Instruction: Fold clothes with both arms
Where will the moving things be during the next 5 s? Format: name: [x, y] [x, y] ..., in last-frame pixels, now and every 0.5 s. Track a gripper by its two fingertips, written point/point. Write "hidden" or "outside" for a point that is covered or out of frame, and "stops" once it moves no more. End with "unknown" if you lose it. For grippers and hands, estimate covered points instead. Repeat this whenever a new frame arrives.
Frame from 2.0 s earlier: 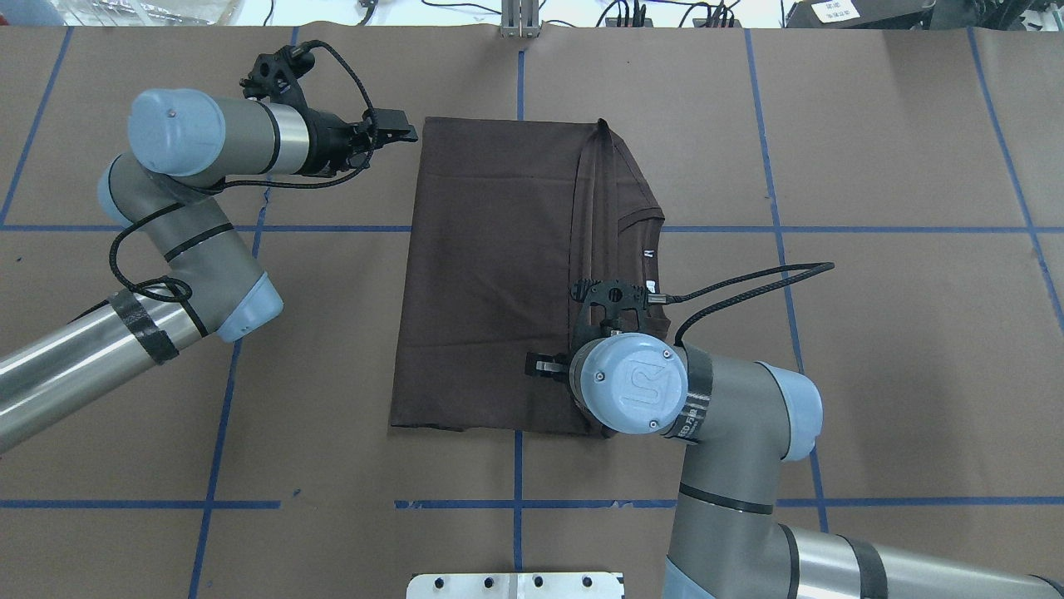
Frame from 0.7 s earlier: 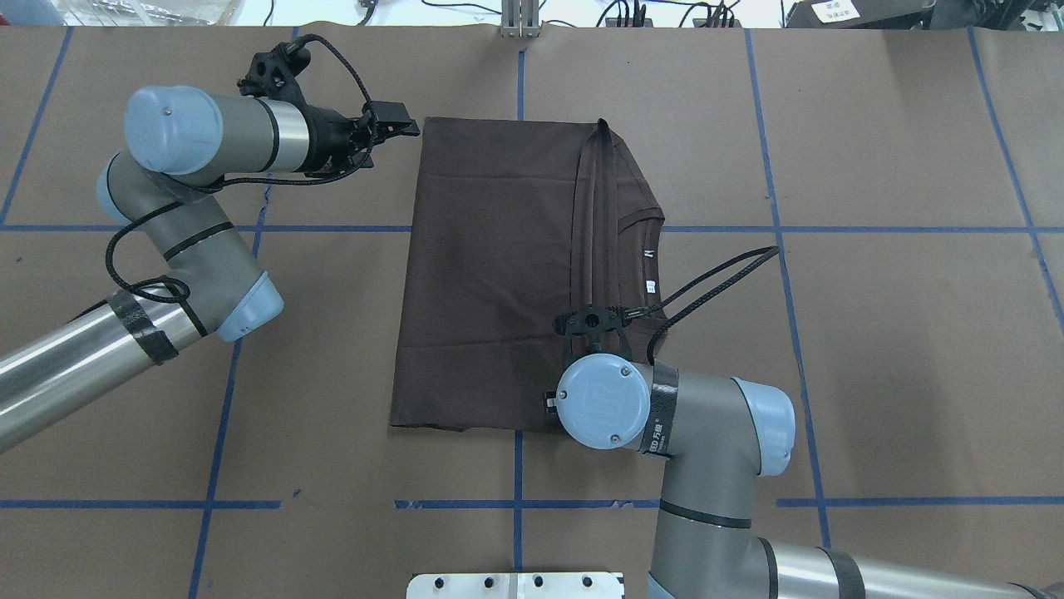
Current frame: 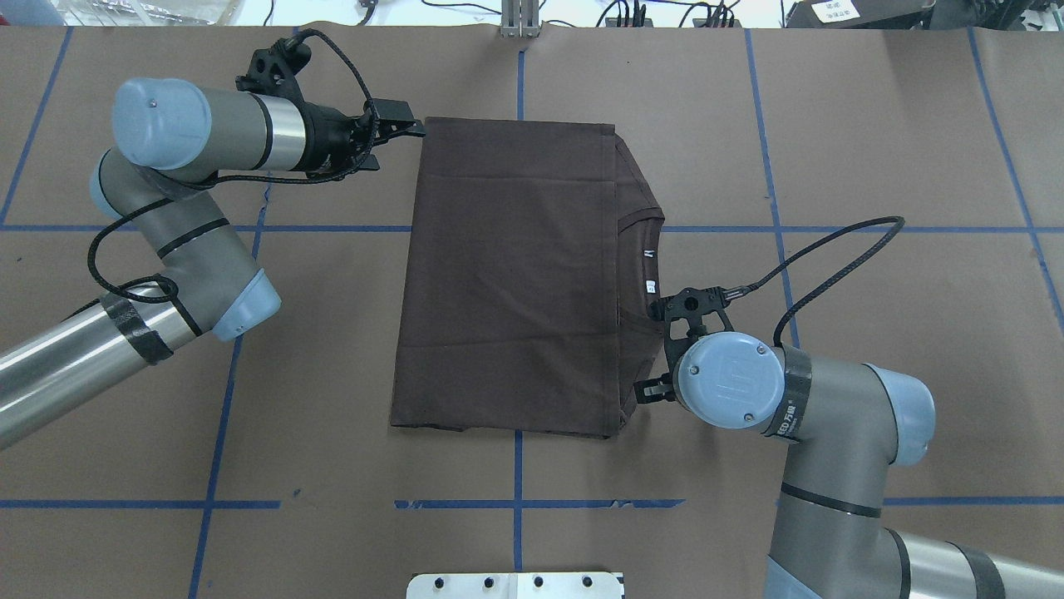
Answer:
robot's left gripper: [379, 162]/[421, 131] [381, 161]/[423, 129] [381, 160]/[423, 129] [380, 161]/[422, 129] [378, 162]/[420, 131] [375, 165]/[418, 134] [376, 166]/[418, 134] [362, 242]/[408, 209] [364, 380]/[411, 352] [380, 421]/[424, 399] [402, 432]/[430, 418]
robot's right gripper: [656, 389]/[720, 377] [606, 365]/[667, 377] [587, 378]/[629, 407] [590, 390]/[629, 420] [593, 402]/[628, 429] [600, 413]/[618, 426] [604, 414]/[606, 415] stops

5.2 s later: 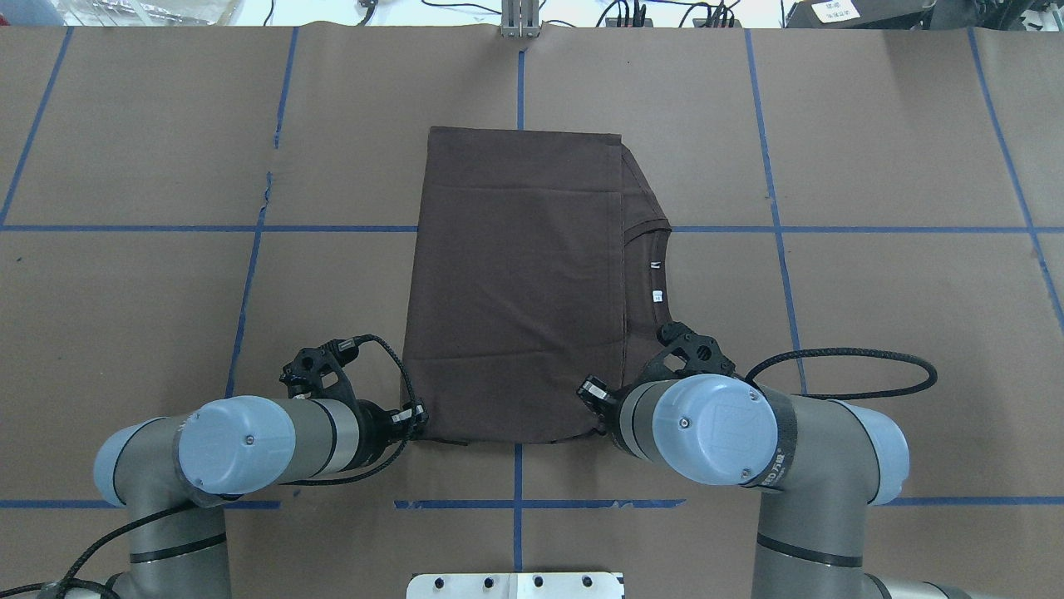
dark brown T-shirt: [529, 286] [531, 300] [532, 305] [532, 289] [532, 274] [533, 256] [534, 241] stops
robot's left gripper: [410, 430]/[421, 424] [415, 424]/[416, 424] [398, 436]/[399, 435] [409, 354]/[411, 354] [408, 237]/[410, 236] [423, 176]/[424, 175] [367, 127]/[396, 111] [328, 152]/[383, 123] [196, 160]/[257, 158] outside/[35, 116] outside
robot's right gripper: [607, 416]/[609, 418] [606, 415]/[608, 416] [618, 429]/[620, 430] [609, 320]/[611, 322] [602, 218]/[603, 220] [585, 164]/[586, 166] [574, 77]/[608, 109] [589, 58]/[635, 102] [729, 86]/[781, 115] [895, 81]/[957, 86] [1020, 150]/outside

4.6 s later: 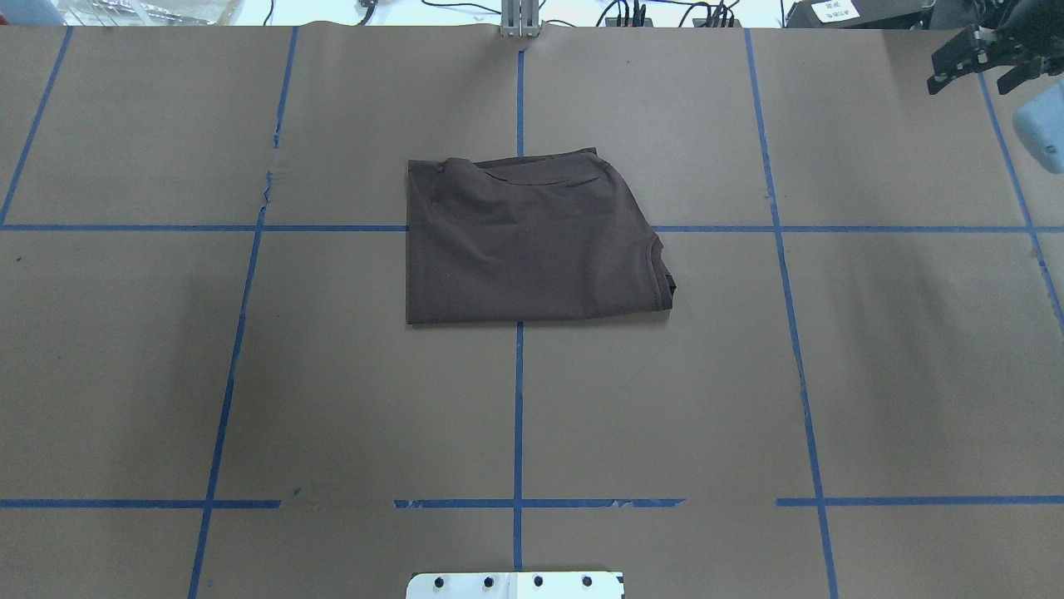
robot's right gripper: [934, 91]/[998, 91] [1035, 160]/outside [1038, 174]/outside [1029, 187]/outside [1024, 196]/outside [1019, 204]/outside [1050, 223]/outside outside outside outside outside

